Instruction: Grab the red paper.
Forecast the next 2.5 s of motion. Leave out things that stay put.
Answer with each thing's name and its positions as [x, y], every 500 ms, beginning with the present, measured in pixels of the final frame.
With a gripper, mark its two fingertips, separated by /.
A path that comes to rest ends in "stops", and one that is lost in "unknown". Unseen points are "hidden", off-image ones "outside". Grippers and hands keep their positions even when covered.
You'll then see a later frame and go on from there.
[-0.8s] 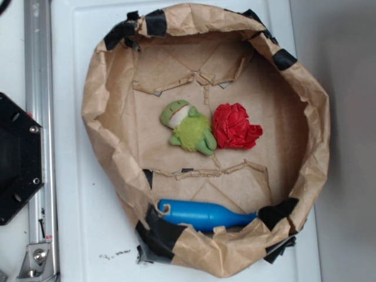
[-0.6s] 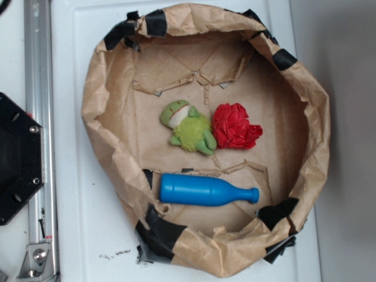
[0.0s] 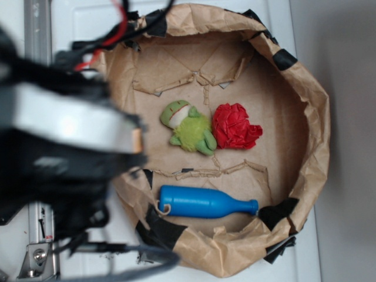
robot's right gripper: [89, 88]/[94, 168] [188, 80]/[181, 142] [225, 87]/[213, 138] [252, 98]/[234, 144] [240, 86]/[233, 132] [234, 71]/[240, 135]

